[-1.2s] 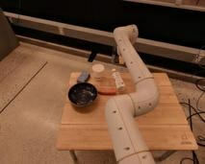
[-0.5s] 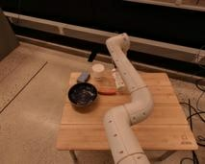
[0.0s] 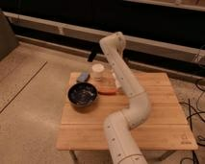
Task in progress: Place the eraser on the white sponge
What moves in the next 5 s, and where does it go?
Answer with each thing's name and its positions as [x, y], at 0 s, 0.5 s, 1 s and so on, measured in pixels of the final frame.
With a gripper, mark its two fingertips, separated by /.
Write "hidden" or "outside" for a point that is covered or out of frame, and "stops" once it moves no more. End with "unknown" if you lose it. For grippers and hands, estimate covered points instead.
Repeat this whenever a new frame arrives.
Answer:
black eraser: hidden hidden hidden hidden [127, 62] [133, 63] [141, 64] [143, 64] [133, 68] [124, 74] [123, 74]
robot's right gripper: [117, 64]/[117, 63] [117, 64]/[117, 63] [117, 64]/[117, 63] [117, 64]/[117, 63] [123, 63]/[123, 62] [135, 64]/[135, 63] [138, 65]/[138, 64] [140, 64]/[140, 63] [129, 70]/[129, 69] [119, 75]/[119, 74] [120, 75]/[120, 74]

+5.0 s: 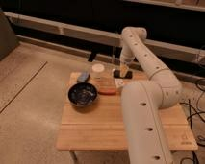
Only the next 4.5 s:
black eraser: [123, 74] [119, 72] [112, 71] [108, 67] [97, 62] [87, 65] [81, 68] [83, 72] [84, 75] [85, 75]
robot's right gripper: [120, 75]/[120, 74] [114, 73]/[114, 72] [108, 73]/[108, 72] [104, 67]/[103, 66] [94, 63]/[93, 63] [81, 69]/[80, 68] [76, 71]/[75, 71] [80, 75]/[79, 75] [83, 78]/[80, 76] [88, 80]/[77, 74]

